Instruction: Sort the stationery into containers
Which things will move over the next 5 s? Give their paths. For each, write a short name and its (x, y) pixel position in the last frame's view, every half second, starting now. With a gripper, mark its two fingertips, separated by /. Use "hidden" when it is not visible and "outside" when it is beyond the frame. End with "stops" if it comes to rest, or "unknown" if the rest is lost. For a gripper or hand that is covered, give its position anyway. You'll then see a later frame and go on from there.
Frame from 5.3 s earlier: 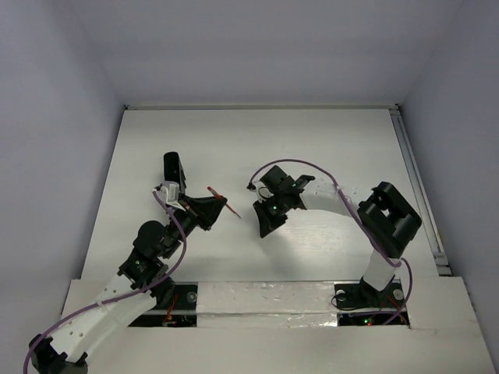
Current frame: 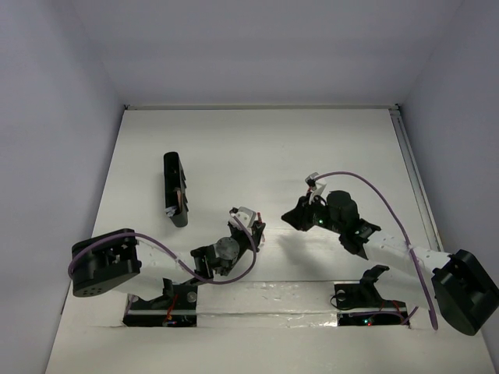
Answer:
orange-red pen: (261, 228) (263, 229) (264, 229) (266, 230) (267, 230) (269, 231) (270, 231) (272, 232) (273, 232) stops
robot's left gripper: (263, 220)/(264, 221) (262, 220)/(264, 221) (262, 220)/(264, 220) (263, 220)/(264, 221) (264, 220)/(266, 221) (266, 219)/(267, 220) (265, 219)/(267, 220) (265, 219)/(267, 220) (265, 219)/(266, 220) (272, 222)/(273, 223) (278, 225)/(280, 226)

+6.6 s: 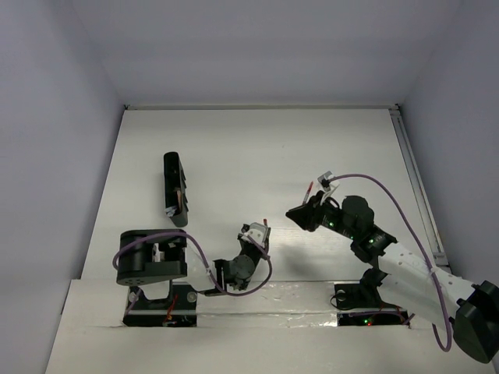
orange-red pen: (266, 235) (268, 239) (266, 237) (246, 218) hidden hidden hidden hidden hidden hidden hidden
robot's left gripper: (268, 226)/(270, 227) (273, 232)/(274, 233) (267, 229)/(269, 229) (257, 215)/(259, 215) (201, 187)/(202, 186) (170, 177)/(172, 177) (171, 181)/(173, 180) (172, 185)/(174, 184) (160, 190)/(186, 179) (198, 171)/(212, 168) (282, 185)/(292, 188)
robot's right gripper: (285, 213)/(287, 212) (285, 213)/(287, 212) (285, 213)/(287, 212) (285, 217)/(287, 215) (286, 219)/(287, 218) (286, 221)/(287, 219) (286, 222)/(287, 221) (287, 222)/(288, 221) (287, 221)/(288, 219) (295, 214)/(297, 213) (318, 203)/(320, 203)

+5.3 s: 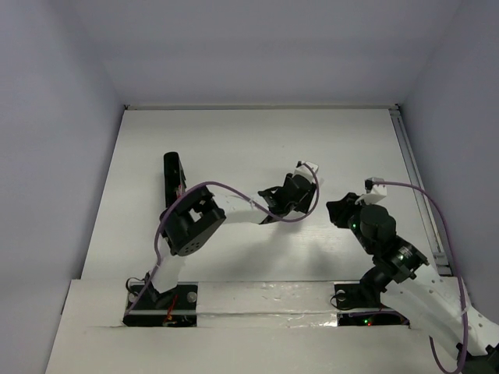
red pen: hidden hidden hidden hidden (260, 198) (257, 201) (258, 203) (259, 203) (256, 203) (250, 202) (245, 199)
clear pen cap: (320, 184) hidden hidden (320, 184) hidden hidden hidden hidden (271, 161) (263, 162) (252, 166)
robot's left gripper: (298, 194)/(308, 199) (306, 192)/(313, 195) (299, 194)/(300, 194) (279, 187)/(281, 187) (259, 196)/(260, 197) (256, 201)/(257, 202) (257, 202)/(258, 203) (257, 202)/(258, 202) (255, 203)/(257, 203) (248, 200)/(249, 201) (243, 196)/(244, 197)
robot's right gripper: (329, 201)/(332, 202) (330, 201)/(334, 202) (332, 200)/(336, 200) (322, 204)/(331, 206) (314, 181)/(328, 183) (317, 179)/(329, 182) (317, 181)/(323, 183) (319, 180)/(320, 180) (295, 160)/(296, 160) (263, 160)/(263, 160) (253, 166)/(253, 166)

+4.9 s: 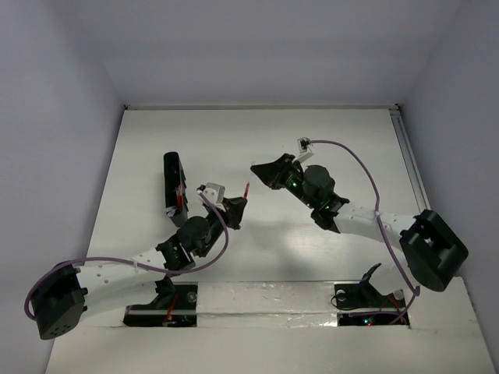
red pen: (245, 199) (245, 198) (245, 198) (244, 197) (243, 197) (241, 197) (238, 199) (238, 202) (237, 205) (234, 200) (225, 183)
clear pen cap: (253, 166) (251, 168) (249, 169) (248, 171) (247, 172) (243, 175) (241, 178) (241, 182) (242, 185) (236, 180) (222, 162)
robot's left gripper: (243, 197)/(245, 198) (243, 196)/(244, 197) (243, 196)/(244, 197) (243, 197)/(244, 197) (241, 196)/(242, 197) (239, 195)/(240, 195) (236, 196)/(237, 196) (235, 199)/(236, 200) stops
robot's right gripper: (253, 165)/(254, 165) (251, 170)/(251, 170) (248, 169)/(249, 169) (248, 169)/(249, 169) (246, 171)/(247, 171) (242, 174)/(243, 175) (238, 178)/(240, 178) (238, 183)/(240, 183) (239, 187)/(240, 186) (240, 193)/(241, 193) (239, 192)/(240, 191)

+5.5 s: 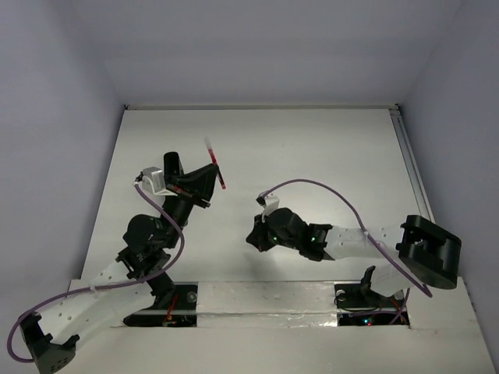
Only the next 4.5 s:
red pen: (216, 166) (222, 177) (234, 199) (221, 193) (220, 195) (223, 199) (220, 193) (213, 182) (206, 170) (188, 179)
clear pen cap: (208, 143) (215, 153) (232, 175) (215, 170) (215, 171) (219, 175) (217, 170) (211, 159) (204, 147) (185, 158)
robot's left gripper: (215, 164)/(216, 165) (220, 174)/(221, 175) (232, 195)/(233, 196) (219, 191)/(220, 191) (218, 193)/(219, 193) (221, 196)/(222, 196) (224, 198)/(225, 199) (217, 198)/(223, 200) (179, 195)/(198, 202) (147, 198)/(170, 199)
robot's right gripper: (247, 238)/(247, 238) (254, 215)/(260, 212) (238, 177)/(254, 165) (232, 186)/(244, 172) (222, 195)/(231, 185) (220, 196)/(224, 189) (221, 192)/(221, 191) (217, 187)/(218, 187) (203, 161)/(203, 160) (178, 173)/(178, 173)

